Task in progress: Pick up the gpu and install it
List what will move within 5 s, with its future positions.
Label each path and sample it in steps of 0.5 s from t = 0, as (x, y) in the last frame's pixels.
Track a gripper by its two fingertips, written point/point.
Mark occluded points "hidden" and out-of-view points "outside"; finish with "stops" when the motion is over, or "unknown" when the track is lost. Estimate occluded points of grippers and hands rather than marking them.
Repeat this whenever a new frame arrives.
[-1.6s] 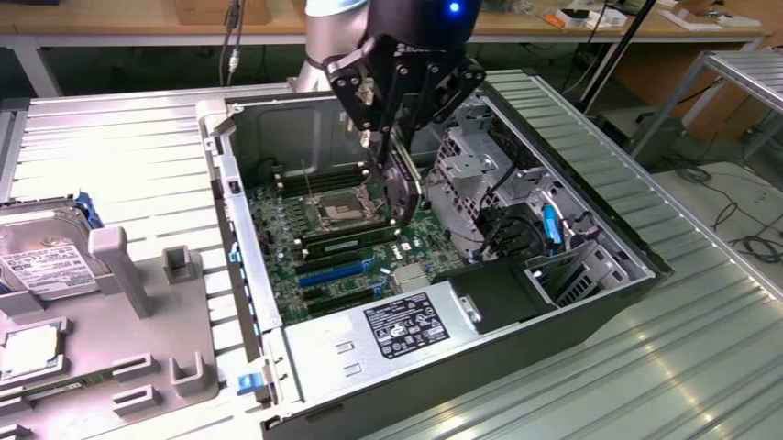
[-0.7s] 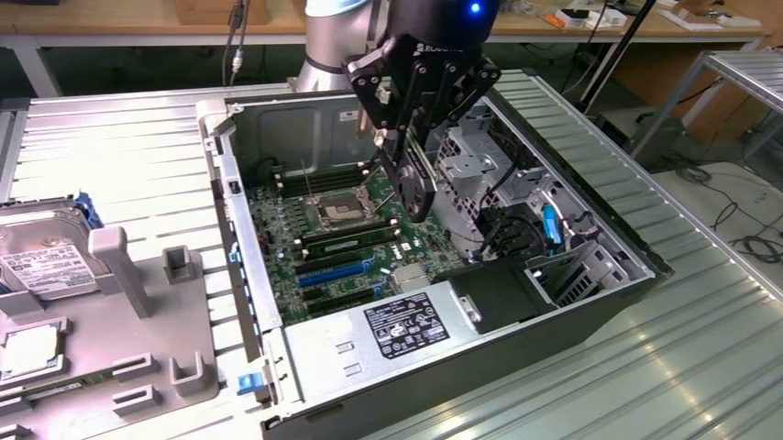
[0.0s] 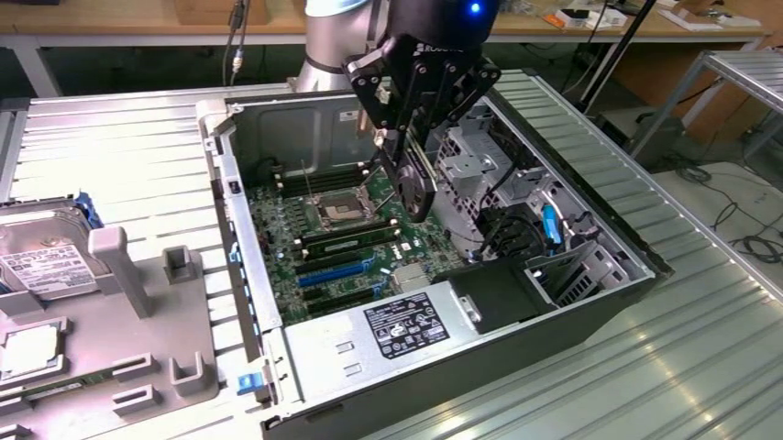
graphics card with black fan: (405, 165) (405, 165) (404, 164) (401, 162) (398, 160) (395, 158) (392, 157) (390, 156) (387, 154) stops

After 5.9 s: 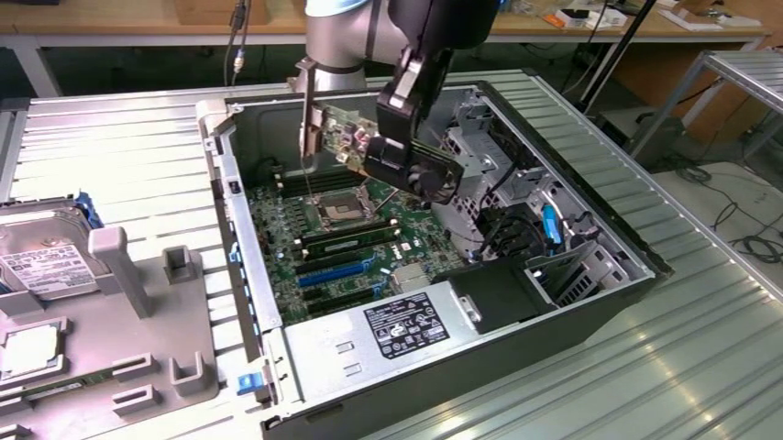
graphics card with black fan: (378, 154) (377, 155) (376, 156) (374, 158) (373, 159) (373, 161) (373, 163) (372, 166) (372, 168) (372, 175) (372, 185)
gripper: (400, 148)/(394, 158) (399, 148)/(395, 158) (398, 148)/(395, 159) (397, 148)/(396, 160) (396, 148)/(397, 160) (396, 148)/(398, 161) (395, 149)/(400, 161) (395, 149)/(401, 162) (395, 150)/(401, 163) (395, 155)/(401, 167) (393, 165)/(399, 177)

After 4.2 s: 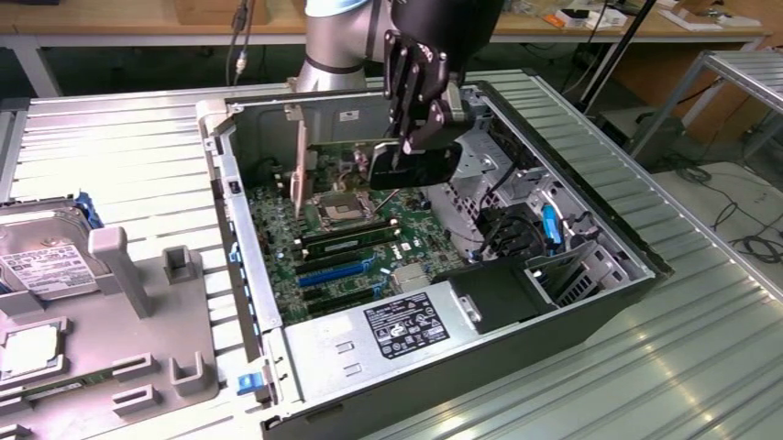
graphics card with black fan: (372, 169) (372, 179) (372, 189) (372, 193) (371, 195) (371, 198) (370, 201) (369, 203) (368, 205) stops
gripper: (395, 151)/(401, 163) (395, 159)/(400, 171) (392, 169)/(398, 181) (391, 175)/(396, 187) (390, 176)/(396, 188) (390, 178)/(395, 190) (389, 180)/(394, 192) (387, 183)/(392, 194) (386, 185)/(391, 197) stops

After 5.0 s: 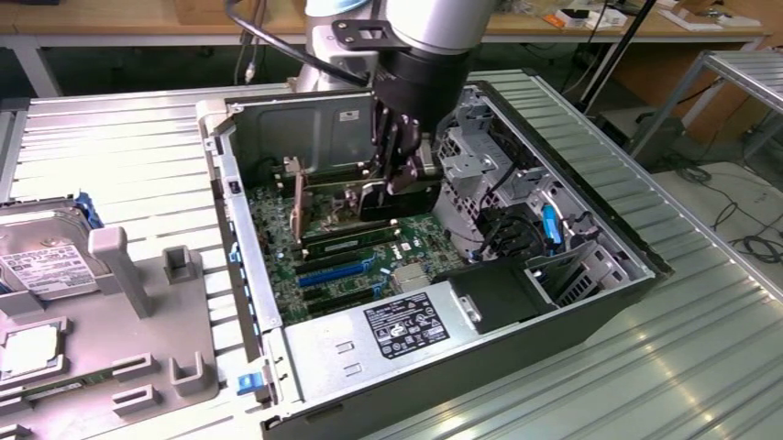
graphics card with black fan: (365, 208) (364, 213) (362, 217) (362, 219) (361, 221) (359, 224) (357, 228) (354, 232) (348, 236) (344, 240) (341, 244)
gripper: (383, 187)/(387, 199) (380, 193)/(385, 205) (379, 198)/(383, 210) (378, 200)/(382, 211) (377, 203)/(381, 214) (374, 205)/(378, 216) (372, 209)/(377, 220) (367, 215)/(372, 225) (361, 220)/(365, 231) (357, 225)/(361, 236) (352, 230)/(356, 241)

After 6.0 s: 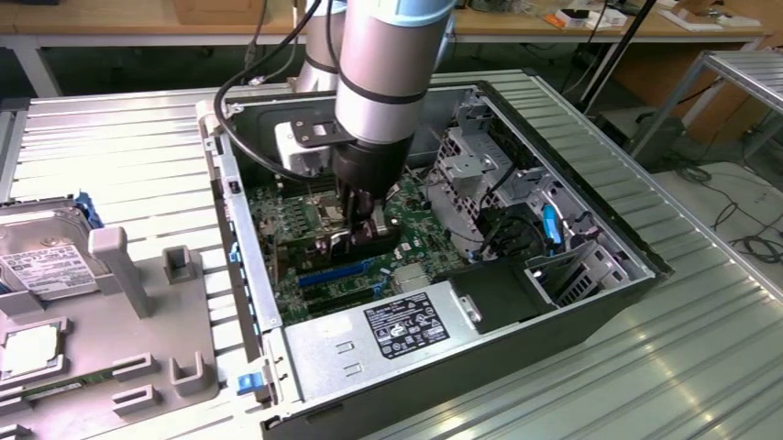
gripper: (349, 234)/(354, 245) (348, 238)/(352, 249) (344, 240)/(348, 251) (342, 241)/(347, 252) stops

